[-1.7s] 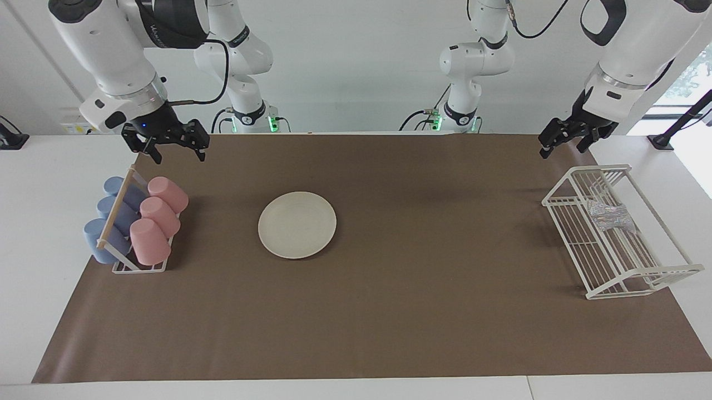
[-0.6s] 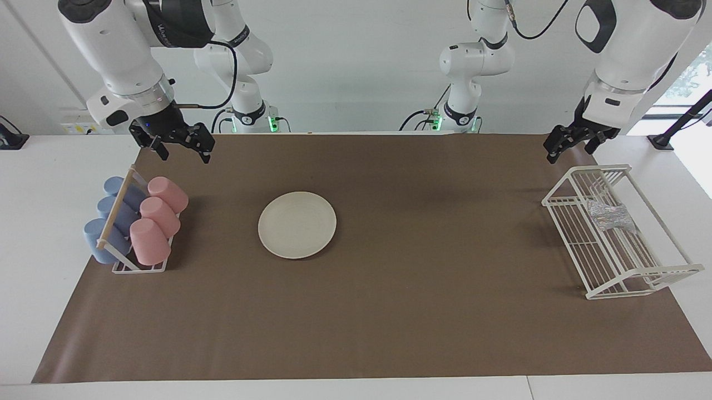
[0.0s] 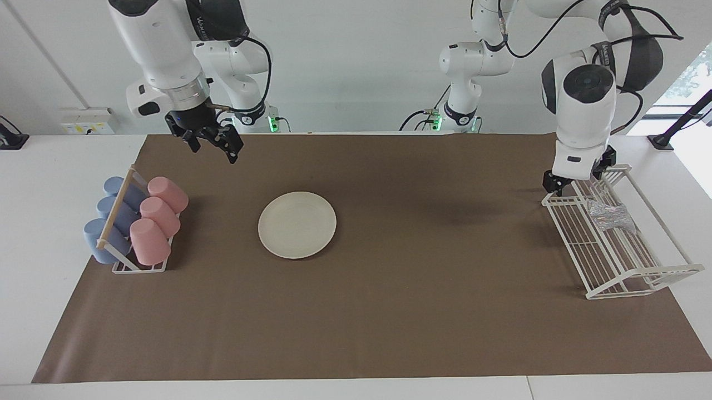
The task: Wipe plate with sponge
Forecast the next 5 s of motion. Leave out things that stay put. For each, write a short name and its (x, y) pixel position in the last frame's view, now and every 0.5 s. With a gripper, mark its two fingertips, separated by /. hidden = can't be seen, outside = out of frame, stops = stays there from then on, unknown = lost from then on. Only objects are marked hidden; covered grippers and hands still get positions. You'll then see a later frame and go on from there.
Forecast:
silver mesh sponge: (611, 217) (611, 217) (611, 217) (614, 215) (617, 214) (612, 212) (571, 197) (522, 180) (486, 165) (446, 157) (422, 149)
robot's left gripper: (561, 195)/(597, 178) (573, 216)/(607, 198) (578, 219)/(612, 200) (586, 219)/(610, 206) (599, 214)/(600, 214) (608, 210)/(609, 210) (568, 188)/(569, 187) (529, 171)/(529, 171) (493, 150)/(493, 150) (461, 147)/(461, 148) (435, 141)/(435, 141)
robot's right gripper: (200, 150)/(234, 161) (261, 135)/(288, 152) (280, 126)/(296, 150) (284, 122)/(297, 147) (293, 118)/(306, 143) (307, 117)/(315, 143) (309, 117)/(317, 143) (324, 122)/(335, 148) (362, 132)/(371, 160) (371, 127)/(380, 154) (388, 130)/(397, 155)

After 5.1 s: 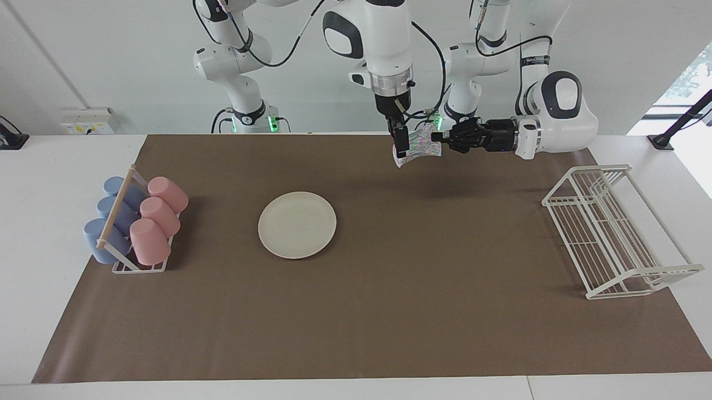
silver mesh sponge: (417, 144) (411, 142) (411, 141) (412, 141) (397, 155) (373, 178) (332, 213) (318, 219) (296, 224) (298, 223) (313, 220)
robot's left gripper: (434, 138)/(434, 139) (429, 134)/(429, 134) (430, 133)/(429, 134) (429, 131)/(428, 134) (436, 126)/(433, 143) (455, 139)/(461, 155) (475, 155)/(489, 168) (484, 162)/(501, 171) (483, 170)/(501, 178) (484, 178)/(504, 186) (482, 179)/(502, 187)
robot's right gripper: (392, 133)/(401, 157) (404, 132)/(409, 155) (405, 139)/(410, 153) (408, 146)/(409, 149) (402, 150)/(404, 154) (355, 201)/(356, 204) (324, 220)/(326, 223) (315, 223)/(315, 226) (291, 230)/(293, 233) (295, 229)/(296, 231) (309, 224)/(311, 227)

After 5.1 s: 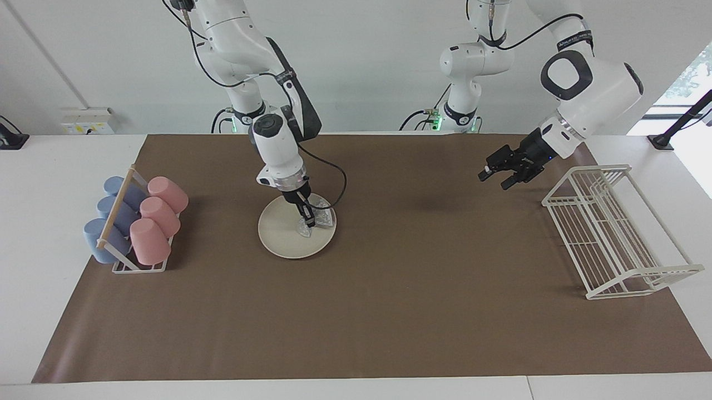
silver mesh sponge: (315, 219) (305, 222) (322, 214) (343, 197) (340, 141) (366, 131) (371, 133) (372, 134) stops
robot's left gripper: (482, 179)/(502, 187) (485, 180)/(507, 188) (486, 180)/(509, 188) (486, 181)/(508, 187) (459, 166)/(476, 175) (433, 135)/(439, 150) (408, 119)/(413, 138) (394, 115)/(398, 135) (383, 120)/(388, 135) (382, 127)/(382, 128) (382, 128)/(382, 129)
robot's right gripper: (302, 227)/(304, 230) (295, 230)/(297, 232) (320, 220)/(321, 222) (336, 210)/(338, 213) (338, 154)/(339, 157) (361, 137)/(362, 140) (368, 140)/(369, 143) stops

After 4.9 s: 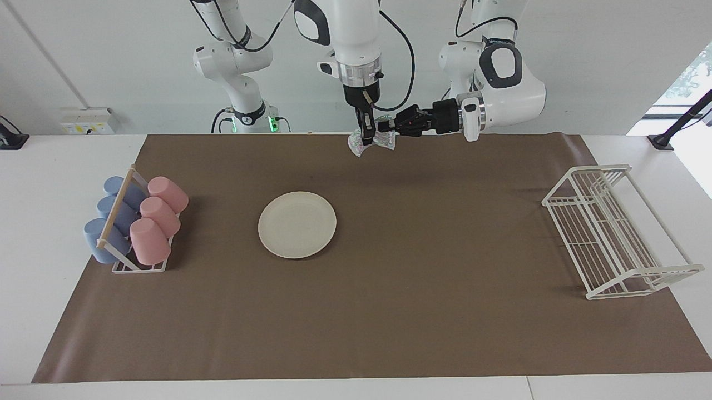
silver mesh sponge: (372, 136) (388, 150) (426, 170) (470, 184) (561, 186) (610, 189) (619, 201) (614, 213) stops
robot's left gripper: (382, 128)/(382, 129) (389, 136)/(389, 136) (433, 161)/(434, 162) (490, 179)/(491, 179) (558, 176)/(561, 175) (604, 175)/(606, 174) (611, 195)/(614, 194) (601, 207)/(603, 206) (595, 216)/(607, 210) (575, 222)/(612, 206) (568, 215)/(602, 198)
robot's right gripper: (366, 139)/(368, 146) (324, 130)/(344, 152) (236, 148)/(270, 160) (206, 159)/(245, 160) (165, 165)/(205, 162) (166, 163)/(207, 160) (163, 161)/(204, 158) (152, 156)/(193, 155) stops

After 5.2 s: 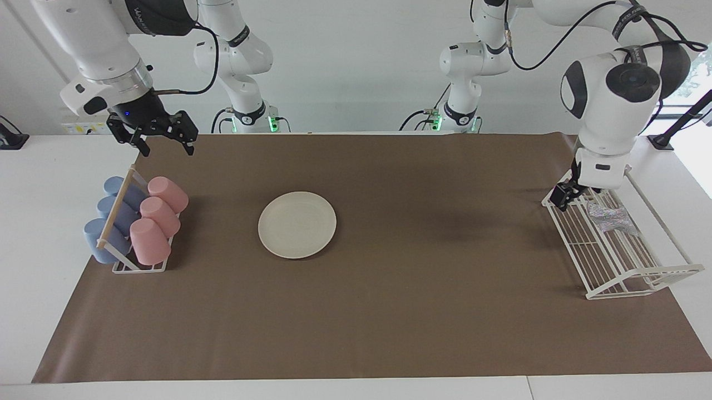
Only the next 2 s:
robot's left gripper: (563, 208)/(595, 191) (541, 155)/(572, 146) (539, 152)/(570, 144) (536, 159)/(566, 152) (543, 149)/(576, 143)

